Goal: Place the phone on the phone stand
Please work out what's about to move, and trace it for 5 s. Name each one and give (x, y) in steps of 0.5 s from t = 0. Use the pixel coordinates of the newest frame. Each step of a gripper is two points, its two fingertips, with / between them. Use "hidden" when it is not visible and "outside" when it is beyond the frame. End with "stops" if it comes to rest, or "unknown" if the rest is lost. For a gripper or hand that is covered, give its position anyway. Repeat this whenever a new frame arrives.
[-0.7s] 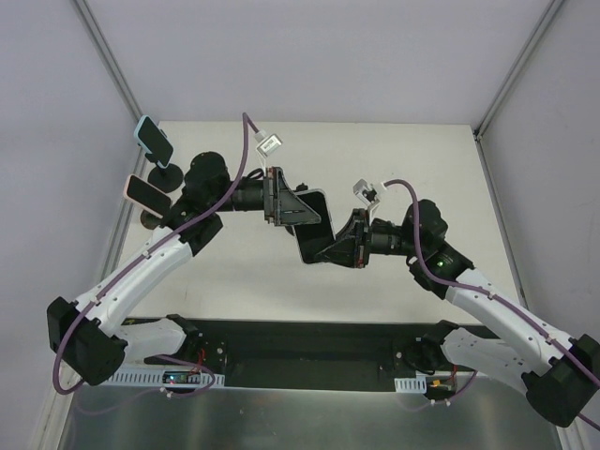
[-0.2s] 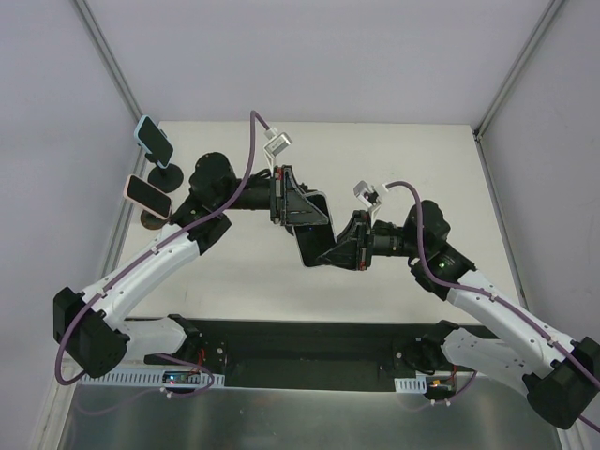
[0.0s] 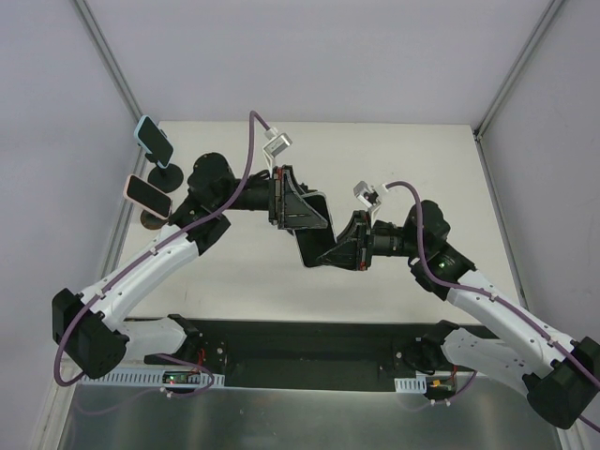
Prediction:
black phone with silver edge: (314, 230) (306, 231) (262, 225) (243, 230) (237, 237) (235, 237) (235, 236) (258, 240) (314, 242) (340, 238) (337, 237)
black round-base clamp phone stand: (303, 214) (303, 214) (303, 214) (303, 214) (303, 214) (303, 214) (302, 214) (299, 221) (310, 243) (310, 251) (309, 252)
robot's left gripper: (328, 216)/(328, 221) (320, 218)/(320, 219) (268, 202)/(270, 203) (241, 219)/(243, 220) (240, 222)/(243, 222) (238, 221)/(241, 221) (238, 220)/(241, 221) (264, 224)/(266, 225) (328, 225)/(328, 227) (354, 232)/(354, 234) (349, 231)/(349, 234)
robot's right gripper: (316, 258)/(316, 256) (309, 263)/(309, 262) (319, 235)/(341, 228) (327, 228)/(357, 228) (309, 206)/(338, 202) (308, 198)/(319, 196) (312, 198)/(318, 197) (320, 200)/(320, 199) (335, 225)/(335, 224) stops

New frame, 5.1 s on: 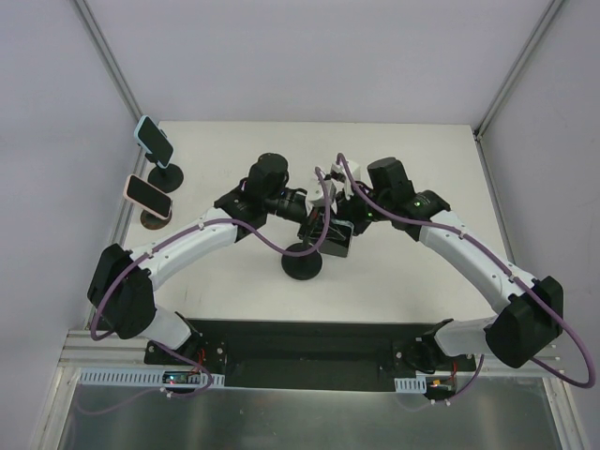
black phone with silver edge: (335, 237) (317, 229) (321, 233) (314, 226) (309, 223) (311, 242) (307, 248) (247, 235) (185, 222) (155, 214) (153, 211)
black round-base clamp phone stand: (308, 252) (305, 243) (317, 246) (309, 242) (304, 242) (309, 259) (309, 263) (250, 255) (189, 248) (160, 243) (159, 239)
robot's left gripper: (347, 232)/(347, 235) (318, 215)/(320, 217) (324, 211)/(326, 212) (325, 219)/(327, 221) (315, 210)/(317, 212) (322, 243)/(323, 246) (317, 238)/(318, 241) (233, 210)/(236, 211) (154, 208)/(158, 208) (150, 200)/(153, 200) (148, 198)/(152, 198)
robot's right gripper: (333, 226)/(333, 225) (329, 219)/(329, 219) (341, 221)/(341, 221) (337, 232)/(346, 230) (329, 245)/(354, 227) (320, 250)/(327, 234) (313, 262)/(321, 238) (325, 256)/(341, 235) (326, 266)/(340, 243) (319, 283)/(330, 255) (321, 282)/(333, 254)

